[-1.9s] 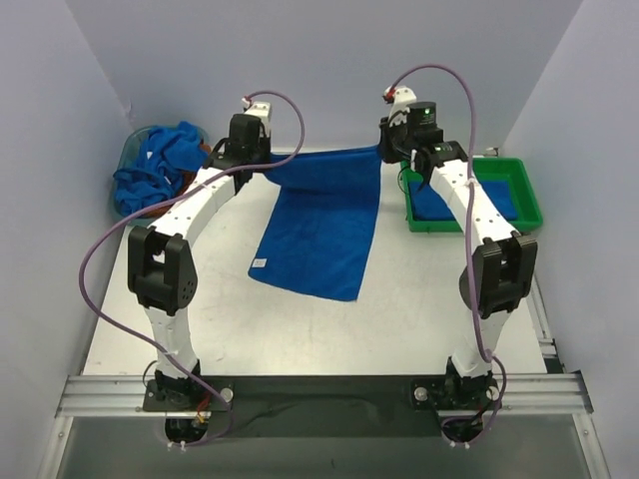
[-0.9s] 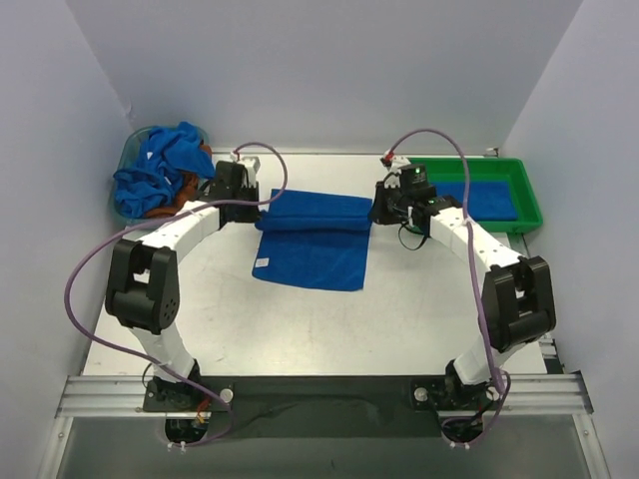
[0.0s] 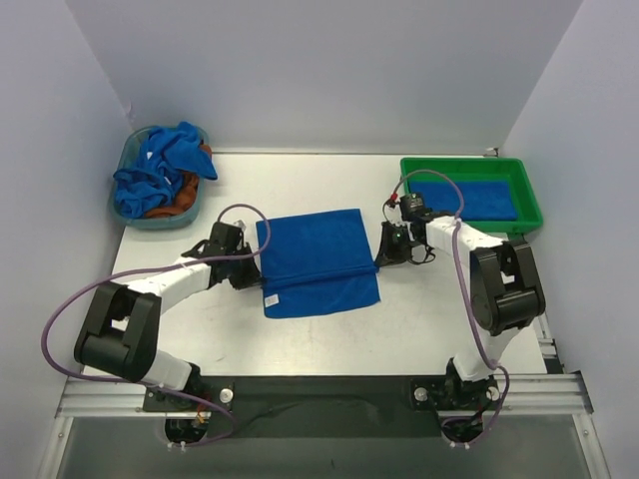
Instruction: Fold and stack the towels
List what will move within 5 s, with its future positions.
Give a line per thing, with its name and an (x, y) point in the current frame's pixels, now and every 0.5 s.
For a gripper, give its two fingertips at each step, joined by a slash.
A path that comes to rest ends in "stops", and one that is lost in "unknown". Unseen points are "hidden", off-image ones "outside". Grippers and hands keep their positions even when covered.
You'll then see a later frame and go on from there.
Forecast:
robot's left gripper: (264, 281)/(264, 281) (260, 256)/(260, 256) (262, 302)/(262, 302) (258, 300)/(262, 299) (240, 288)/(267, 282) (263, 280)/(281, 279) (262, 294)/(279, 293) (260, 305)/(278, 305) (254, 324)/(272, 323) (254, 316)/(274, 314) (250, 320)/(273, 309)
robot's right gripper: (378, 263)/(378, 263) (383, 239)/(383, 239) (379, 282)/(379, 282) (379, 286)/(383, 286) (371, 274)/(384, 272) (356, 270)/(362, 268) (353, 285)/(358, 283) (355, 295)/(360, 293) (358, 311)/(362, 309) (353, 280)/(365, 276) (361, 277)/(377, 275)

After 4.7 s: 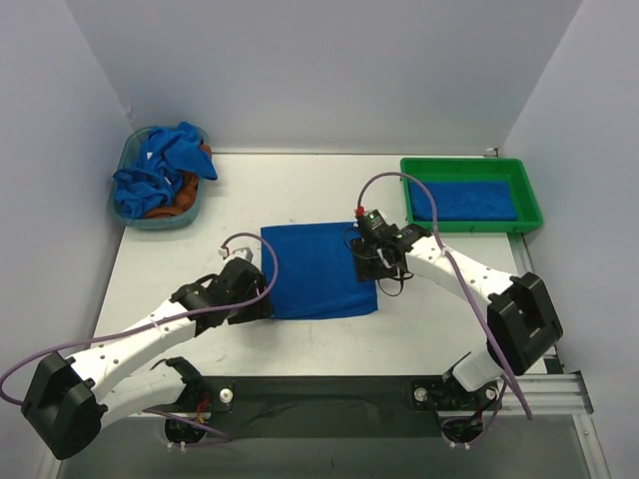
robot's left gripper: (251, 314)/(274, 309) (254, 319)/(273, 307) (259, 322)/(272, 311) (264, 318)/(267, 315) stops
robot's right gripper: (358, 278)/(370, 275) (362, 278)/(380, 277) (363, 277)/(378, 277) (359, 282)/(372, 282) (362, 295)/(368, 295) (371, 315)/(378, 315) (370, 303)/(381, 309) (368, 302)/(376, 307) (370, 304)/(378, 310) (368, 307)/(374, 311) (365, 304)/(371, 310)

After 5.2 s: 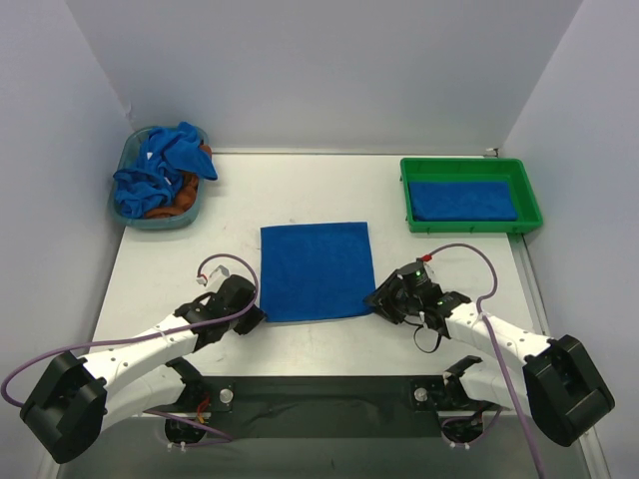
blue towel with white tag: (318, 272) (318, 272) (318, 272) (318, 271) (317, 264) (316, 250) (316, 245) (316, 260) (316, 269) (315, 270) (315, 259)
robot's left gripper: (264, 316)/(266, 314) (264, 316)/(266, 314) (264, 316)/(266, 314) (264, 316)/(265, 314) (255, 257)/(256, 256) (255, 162)/(256, 161) (255, 162)/(256, 161) (253, 220)/(254, 219) (263, 310)/(264, 310) (267, 303)/(268, 302) (259, 280)/(260, 279)
robot's right gripper: (365, 302)/(371, 308) (370, 305)/(373, 308) (371, 301)/(374, 305) (372, 306)/(372, 306) (376, 245)/(376, 245) (372, 150)/(372, 150) (367, 165)/(367, 165) (370, 212)/(370, 212) (374, 294)/(374, 294) (369, 292)/(369, 292) (371, 282)/(371, 282)

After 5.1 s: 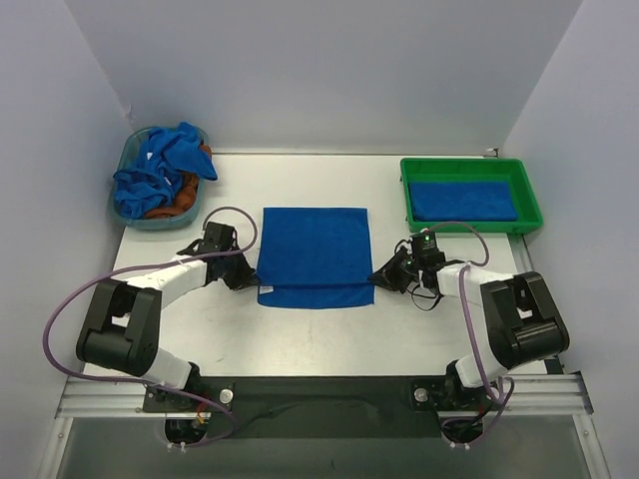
robot's left gripper: (258, 281)/(259, 280) (254, 257)/(255, 256) (261, 305)/(262, 304) (262, 301)/(263, 300) (250, 304)/(261, 297) (250, 285)/(265, 277) (245, 308)/(261, 300) (247, 307)/(260, 301) (247, 307)/(260, 301) (251, 302)/(258, 298) (254, 299)/(260, 297)
robot's right gripper: (371, 280)/(371, 280) (375, 259)/(375, 259) (375, 302)/(375, 302) (377, 299)/(377, 299) (382, 296)/(387, 300) (364, 276)/(368, 278) (371, 301)/(376, 304) (368, 298)/(372, 300) (366, 300)/(368, 301) stops

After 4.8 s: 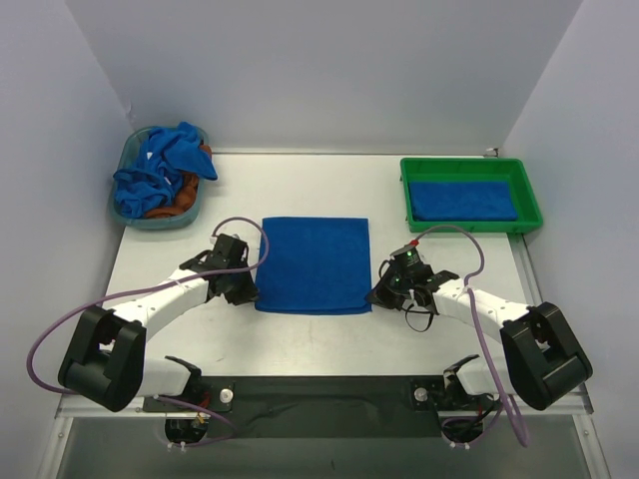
blue towel with white tag: (315, 266) (315, 266) (315, 266) (315, 267) (316, 271) (317, 275) (318, 276) (323, 279) (321, 284) stops
robot's left gripper: (255, 299)/(260, 297) (255, 300)/(259, 299) (256, 297)/(256, 297) (256, 291)/(256, 291) (254, 306)/(254, 306) (242, 310)/(260, 303) (274, 289)/(284, 286) (270, 321)/(277, 318) (266, 301)/(285, 292) (288, 224)/(300, 215) (291, 237)/(302, 230)
robot's right gripper: (366, 299)/(366, 299) (366, 299)/(366, 299) (367, 299)/(367, 299) (368, 297)/(368, 297) (369, 315)/(369, 315) (368, 312)/(376, 317) (354, 303)/(355, 304) (371, 318)/(371, 319) (358, 264)/(373, 271) (318, 218)/(334, 225) (317, 222)/(332, 229)

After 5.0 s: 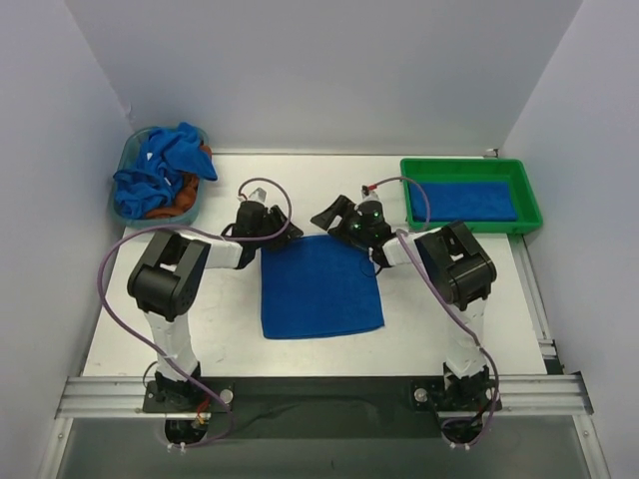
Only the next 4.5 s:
blue towel with white tag: (321, 287) (325, 286) (330, 284) (330, 292) (325, 308) (323, 314) stops
robot's left gripper: (291, 237)/(302, 230) (271, 236)/(282, 229) (268, 222)/(281, 215) (283, 283)/(296, 280) (259, 308)/(283, 305) (260, 247)/(284, 247) (259, 257)/(280, 260) (258, 259)/(278, 263) (258, 259)/(278, 263) (254, 262)/(271, 265)
robot's right gripper: (317, 222)/(332, 229) (344, 220)/(357, 229) (353, 210)/(366, 216) (361, 282)/(372, 283) (361, 297)/(372, 296) (374, 244)/(385, 242) (368, 254)/(377, 252) (371, 257)/(375, 256) (367, 261)/(371, 259) (373, 259)/(373, 259)

